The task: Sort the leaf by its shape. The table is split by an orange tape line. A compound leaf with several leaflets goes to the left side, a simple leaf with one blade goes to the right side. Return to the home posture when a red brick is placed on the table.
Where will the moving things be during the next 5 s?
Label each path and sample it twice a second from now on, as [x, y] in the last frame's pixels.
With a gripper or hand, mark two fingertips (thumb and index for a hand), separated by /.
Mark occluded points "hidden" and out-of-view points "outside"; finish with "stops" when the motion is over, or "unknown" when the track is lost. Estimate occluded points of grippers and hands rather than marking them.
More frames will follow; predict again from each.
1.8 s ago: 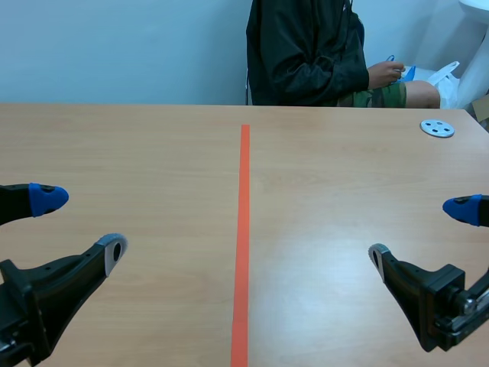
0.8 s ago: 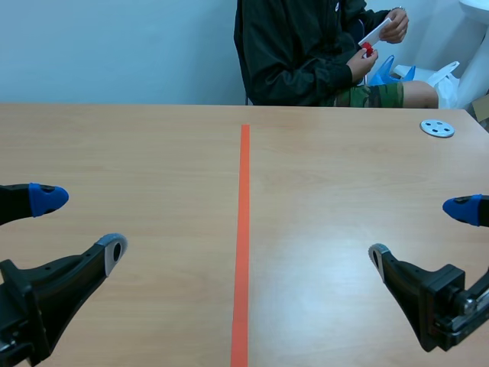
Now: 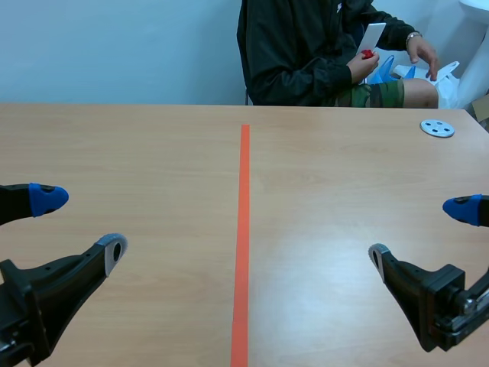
white fern leaf card with red brick base: [370, 41] [348, 43] [235, 214] [240, 259] [242, 268] [242, 268] [242, 268] [242, 268] [242, 267] [243, 263] [263, 227]
hand on the left: [364, 54]/[377, 55] [338, 58]/[346, 62] [253, 210]/[223, 228] [254, 239]/[222, 261] [299, 129]/[290, 149] [343, 20]/[356, 35] [348, 50]/[355, 61] [360, 70]/[371, 77] [362, 70]/[372, 77] stops
hand on the right: [415, 62]/[433, 79] [423, 77]/[438, 104] [429, 85]/[440, 106] [430, 85]/[441, 106] [426, 45]/[419, 71] [413, 6]/[390, 37] [371, 19]/[359, 46] [359, 65]/[351, 78] [360, 65]/[352, 79] [356, 66]/[360, 81] [353, 66]/[365, 83]
robot's right gripper: [377, 254]/[445, 213] [377, 254]/[445, 213] [377, 254]/[445, 213] [377, 254]/[445, 213] [377, 254]/[445, 213] [372, 234]/[437, 194] [298, 288]/[346, 240] [250, 299]/[289, 248] [234, 286]/[257, 255] [244, 272]/[248, 267] [245, 244]/[247, 241]

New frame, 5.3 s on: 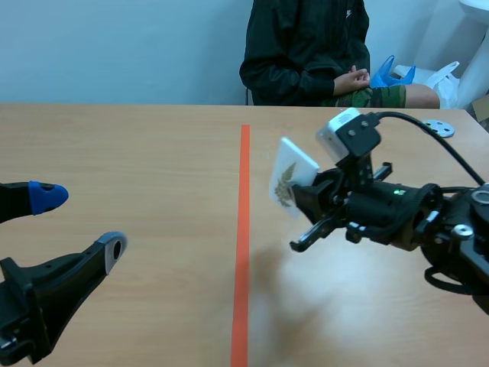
white fern leaf card with red brick base: [293, 177] [399, 138] [422, 161] [425, 175] [423, 187] stops
white oval-leaflet sprig card with green brick base: hidden hidden hidden hidden [361, 46] [306, 95] [242, 195] [240, 245] stops
hand on the left: [365, 70]/[369, 77] [366, 70]/[369, 77] [367, 71]/[371, 78] [360, 63]/[367, 67] [351, 54]/[361, 54] [300, 95]/[300, 105] [248, 182]/[223, 198] [256, 224]/[223, 236] [321, 124]/[314, 130] [369, 58]/[376, 69] [374, 59]/[379, 73]
hand on the right: [354, 67]/[364, 83] [354, 67]/[364, 83] [355, 67]/[376, 85] [364, 53]/[373, 68] [376, 36]/[368, 47] [405, 63]/[420, 78] [404, 82]/[425, 95] [404, 82]/[425, 96] [390, 59]/[397, 75] [375, 58]/[368, 76] [372, 67]/[361, 86]
robot's right gripper: [291, 190]/[294, 188] [395, 148]/[399, 148] [418, 165]/[422, 166] [418, 186]/[425, 187] [407, 167]/[442, 167] [403, 141]/[460, 135] [352, 188]/[409, 164] [318, 226]/[381, 179] [318, 224]/[381, 179] [326, 238]/[386, 196] [293, 260]/[341, 224]

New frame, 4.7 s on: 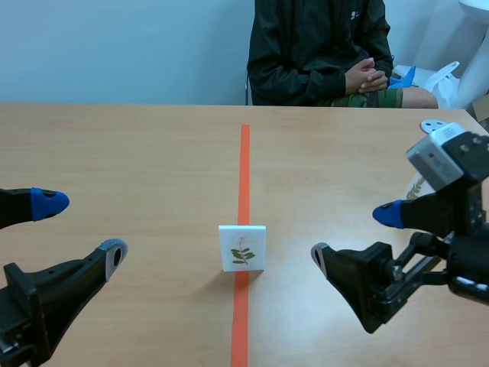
white oval-leaflet sprig card with green brick base: [242, 248] [242, 248] [242, 248] [242, 248] [243, 245] [261, 237] [352, 217] [428, 201] [442, 203] [449, 205] [449, 212]
hand on the left: [373, 60]/[378, 73] [374, 58]/[379, 73] [375, 59]/[380, 73] [375, 59]/[379, 71] [379, 62]/[381, 73] [384, 64]/[384, 74] [385, 65]/[384, 75] [385, 66]/[384, 75] [382, 62]/[385, 70] [379, 58]/[387, 65] [375, 60]/[385, 67]
hand on the right: [371, 67]/[361, 86] [372, 67]/[361, 86] [373, 67]/[362, 87] [372, 67]/[364, 86] outside outside outside outside outside [395, 30]/[391, 43] outside
robot's right gripper: [317, 255]/[371, 220] [272, 264]/[317, 224] [227, 274]/[267, 230] [213, 277]/[247, 235] [231, 259]/[238, 250] [241, 235]/[243, 232] [321, 207]/[324, 206] [412, 204]/[415, 204] [424, 207]/[427, 207] [434, 203]/[438, 203] [440, 221]/[443, 222]

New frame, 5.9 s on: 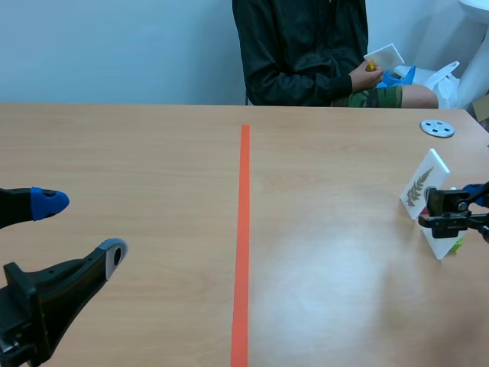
white ginkgo leaf card with yellow brick base: [384, 60] [386, 60] [386, 59] [388, 54] [377, 44] [321, 67] [252, 228] [242, 272] stops
hand on the left: [368, 62]/[381, 70] [371, 61]/[383, 70] [371, 61]/[384, 69] [371, 56]/[385, 65] [360, 48]/[374, 55] [307, 68]/[313, 83] [270, 211]/[242, 222] [268, 254]/[233, 258] [312, 175]/[295, 181] [367, 73]/[371, 80] [365, 74]/[371, 81]
hand on the right: outside outside outside [424, 42]/[427, 59] [409, 82]/[434, 96] [405, 82]/[430, 94] [405, 86]/[431, 98] [405, 88]/[429, 101] [383, 78]/[388, 93] [357, 65]/[337, 81] [354, 69]/[336, 84]
robot's left gripper: [61, 202]/[111, 238] [61, 202]/[111, 238] [61, 203]/[112, 239] [61, 203]/[111, 239] [61, 203]/[111, 239] [61, 203]/[111, 239] [61, 203]/[111, 239] [64, 221]/[113, 259] [76, 212]/[122, 253] [120, 240]/[156, 278] [178, 253]/[208, 296]
robot's right gripper: [428, 193]/[463, 191] [451, 178]/outside [426, 231]/[479, 212] [423, 207]/[476, 189] [340, 238]/[396, 204] [320, 235]/[381, 201] [320, 235]/[382, 201] [321, 238]/[383, 202] [322, 239]/[383, 203] [323, 244]/[385, 205] [327, 248]/[389, 206]

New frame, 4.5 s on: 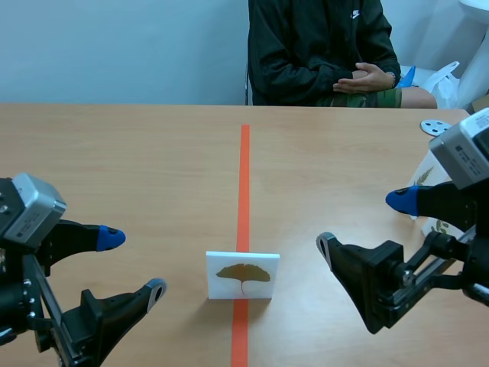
white ginkgo leaf card with yellow brick base: [242, 275] [242, 275] [242, 275] [242, 274] [242, 274] [202, 223] [148, 178] [55, 164] [28, 180] [37, 189] [53, 196]
hand on the left: [367, 73]/[371, 80] [365, 74]/[371, 81] [364, 75]/[371, 82] [364, 75]/[371, 82] [364, 76]/[371, 83] [364, 76]/[371, 83] [364, 76]/[371, 83] [366, 75]/[372, 82] [372, 69]/[377, 77] [376, 69]/[381, 77] [379, 70]/[384, 78]
hand on the right: [357, 65]/[337, 81] [354, 69]/[336, 84] [351, 72]/[335, 86] [351, 72]/[334, 87] [351, 73]/[334, 87] [351, 73]/[334, 88] [351, 73]/[334, 88] [360, 71]/[346, 86] [408, 64]/[407, 79] outside outside
robot's left gripper: [120, 240]/[156, 278] [178, 253]/[208, 296] [211, 250]/[241, 290] [230, 255]/[256, 289] [241, 269]/[243, 272] [240, 255]/[241, 256] [141, 159]/[141, 159] [50, 162]/[51, 162] [22, 171]/[23, 171] [32, 185]/[33, 185] [53, 189]/[53, 189]
robot's right gripper: [323, 244]/[385, 205] [327, 248]/[389, 206] [332, 248]/[395, 206] stops

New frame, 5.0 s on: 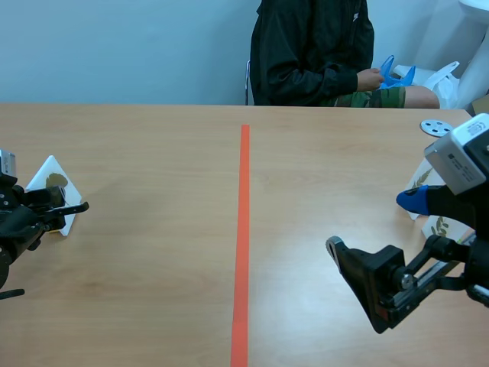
large white lobed leaf card with blue brick base: hidden hidden hidden hidden [380, 32] [349, 52] [299, 103] [274, 168] [249, 233] [244, 246] [244, 246]
hand on the left: [379, 70]/[384, 78] [378, 69]/[384, 77] [378, 63]/[384, 73] [369, 51]/[379, 60] [358, 44]/[372, 52] [328, 63]/[340, 76] [306, 87]/[309, 107] [335, 87]/[335, 110] [365, 87]/[360, 112] [387, 62]/[386, 72] [384, 70]/[392, 80]
hand on the right: outside outside [404, 81]/[412, 77] [407, 44]/[404, 50] [413, 31]/[408, 46] [415, 63]/[424, 80] [410, 79]/[426, 95] [410, 80]/[426, 97] [410, 82]/[426, 100] [398, 64]/[390, 85] [380, 73]/[365, 90]
robot's left gripper: [53, 189]/[53, 189] [30, 186]/[48, 183] [27, 148]/[61, 149] [92, 157]/[129, 182] [105, 221]/[151, 251] [111, 233]/[157, 262] [111, 231]/[157, 260] stops
robot's right gripper: [333, 246]/[397, 205] [333, 246]/[397, 205] [333, 246]/[397, 205] [333, 245]/[397, 203] [333, 244]/[397, 203] [333, 244]/[397, 203] [333, 244]/[397, 203] [333, 244]/[397, 203] [333, 244]/[397, 203] [334, 249]/[398, 209] [309, 259]/[367, 212]

